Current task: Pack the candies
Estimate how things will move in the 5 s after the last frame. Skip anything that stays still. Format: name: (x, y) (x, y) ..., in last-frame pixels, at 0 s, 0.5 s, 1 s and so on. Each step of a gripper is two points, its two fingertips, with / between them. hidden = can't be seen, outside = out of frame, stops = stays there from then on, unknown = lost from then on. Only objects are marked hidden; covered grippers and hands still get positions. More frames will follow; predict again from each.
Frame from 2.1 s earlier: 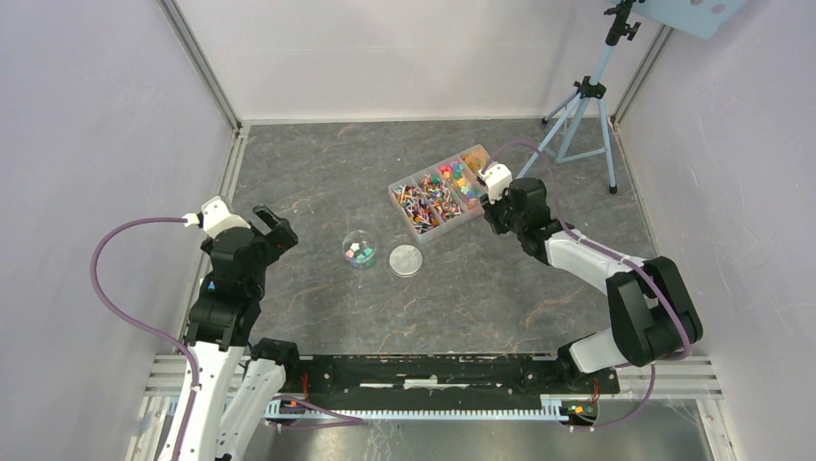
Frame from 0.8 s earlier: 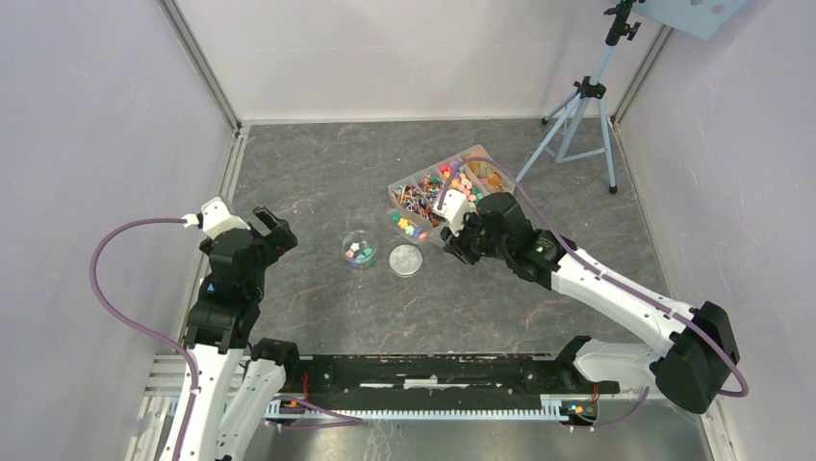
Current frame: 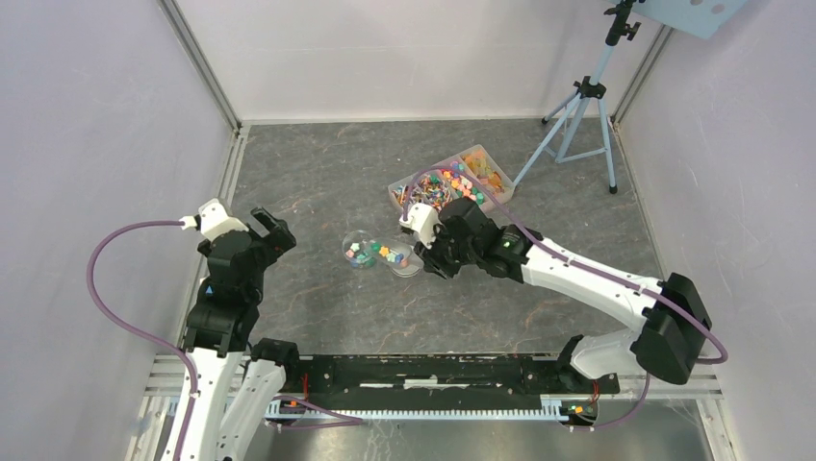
clear plastic scoop: (402, 260) (399, 259) (395, 256) (392, 256) (391, 255) (391, 252) (391, 251) (391, 248) (390, 252) stops
robot's right gripper: (425, 267)/(428, 260) (419, 263)/(422, 256) (414, 259)/(418, 252) (412, 259)/(416, 252) (413, 258)/(417, 250) (413, 255)/(417, 248) (411, 253)/(415, 246) (410, 251)/(413, 244) (409, 252)/(413, 245) stops

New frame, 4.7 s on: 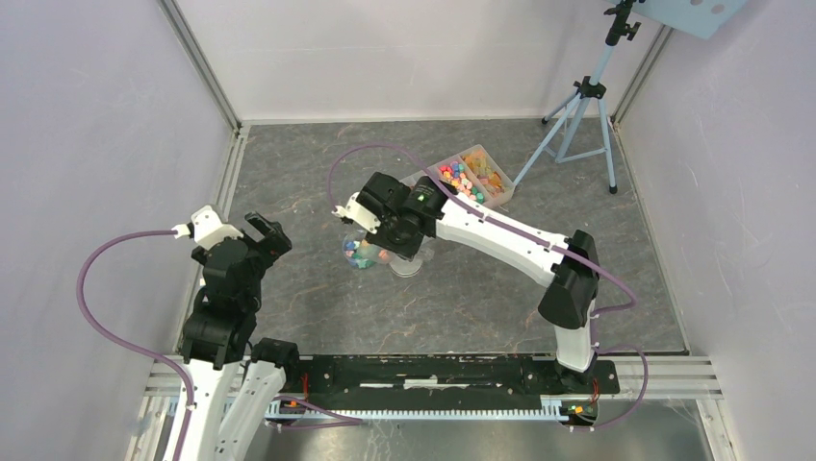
clear plastic scoop: (384, 252) (385, 247) (386, 251) (386, 250) (386, 250) (386, 248) (388, 250) (427, 216) (466, 194) stops
robot's left gripper: (242, 245)/(275, 223) (241, 245)/(274, 223) (241, 245)/(274, 223) (241, 245)/(274, 223) (241, 245)/(274, 223) (241, 245)/(274, 223) (241, 245)/(274, 223) (262, 238)/(296, 221) (312, 233)/(342, 231) stops
robot's right gripper: (403, 255)/(407, 247) (404, 252)/(407, 244) (407, 256)/(410, 248) (405, 252)/(408, 245) (403, 249)/(406, 241) (404, 249)/(407, 242) (408, 254)/(411, 246) (449, 215)/(454, 209) (496, 200)/(501, 195) (484, 194)/(489, 189) (482, 202)/(487, 197)

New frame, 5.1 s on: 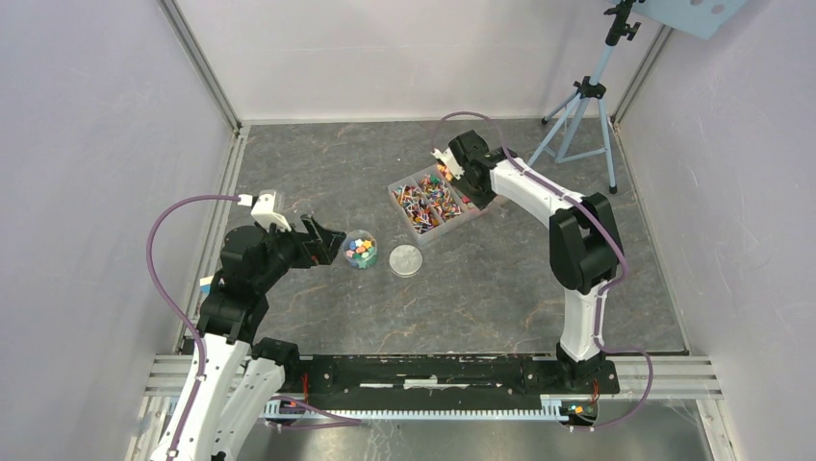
clear plastic scoop: (468, 190) (467, 188) (463, 185) (438, 193) (404, 219) (392, 240) hidden hidden hidden hidden hidden
robot's left gripper: (313, 234)/(343, 233) (310, 235)/(341, 232) (304, 236)/(335, 231) (306, 238)/(335, 227) (289, 244)/(310, 220) (285, 264)/(297, 234) stops
robot's right gripper: (483, 204)/(488, 199) (483, 205)/(489, 200) (478, 201)/(483, 197) (455, 208)/(460, 202) (426, 233)/(429, 225) (419, 250)/(421, 242) (419, 248)/(420, 240) (418, 246)/(418, 238) stops

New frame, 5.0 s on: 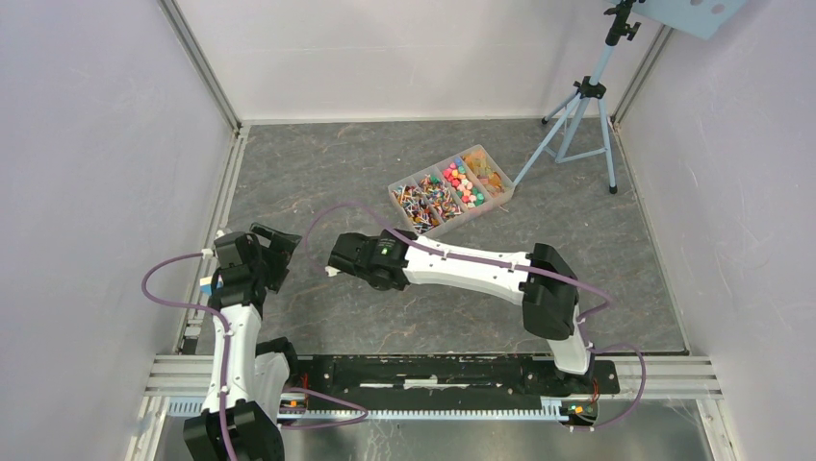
robot's left gripper: (286, 268)/(298, 238) (287, 267)/(298, 237) (286, 267)/(298, 237) (286, 268)/(298, 238) (289, 263)/(300, 235) (310, 249)/(321, 226) (339, 233)/(353, 219) (338, 210)/(358, 213) (357, 219)/(375, 217) (371, 227)/(376, 224) (379, 224)/(379, 224)
robot's right gripper: (413, 245)/(412, 236) (412, 243)/(411, 236) (413, 245)/(412, 237) (413, 245)/(411, 238) (415, 247)/(413, 239) (414, 246)/(415, 237) (425, 243)/(428, 235) (441, 243)/(443, 235) (441, 243)/(443, 235) (440, 240)/(441, 232) (450, 230)/(451, 221)

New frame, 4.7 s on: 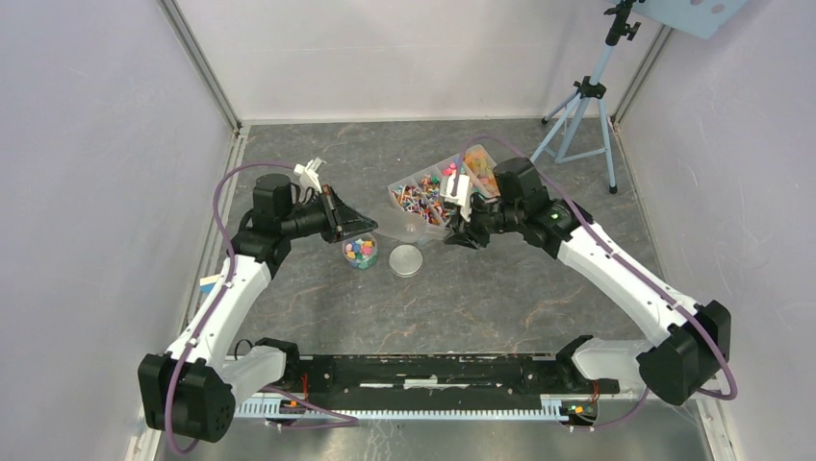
clear plastic scoop: (413, 228) (418, 229) (419, 231) (417, 230) (419, 227) (445, 201) (459, 200) (458, 199) (451, 193) stops
robot's left gripper: (376, 225)/(376, 225) (380, 230)/(380, 230) (381, 235)/(381, 235) (382, 237)/(382, 237) (381, 239)/(381, 236) (350, 221)/(371, 209) (353, 189)/(375, 177) (380, 166)/(397, 158) (401, 175)/(414, 169) stops
robot's right gripper: (444, 238)/(445, 230) (453, 237)/(455, 215) (455, 242)/(457, 218) (452, 234)/(453, 218) (452, 234)/(452, 224) (470, 203)/(474, 196) (478, 202)/(484, 197) (466, 195)/(472, 190) (454, 189)/(460, 183) (449, 182)/(454, 176) (455, 186)/(460, 179)

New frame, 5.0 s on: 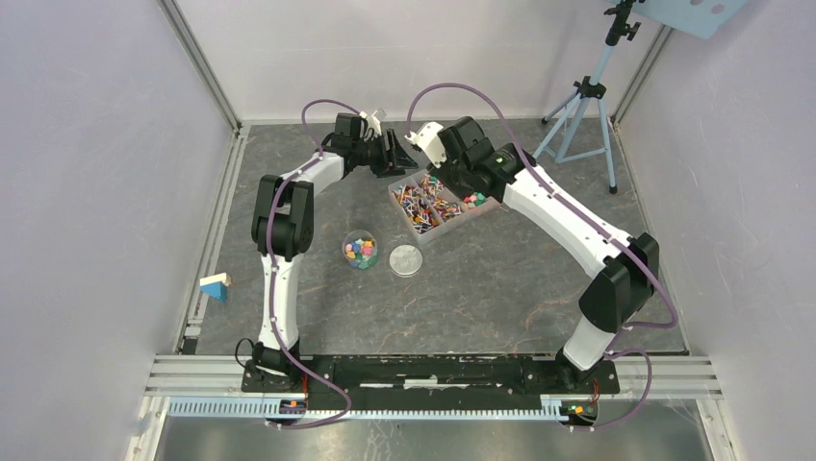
robot's right gripper: (455, 187)/(461, 180) (458, 198)/(463, 191) (459, 195)/(464, 188) (463, 200)/(468, 193) (458, 202)/(463, 196) (464, 213)/(469, 208) (461, 211)/(467, 205) (464, 215)/(470, 209) (471, 223)/(477, 217) (474, 219)/(480, 214) (476, 216)/(482, 211)

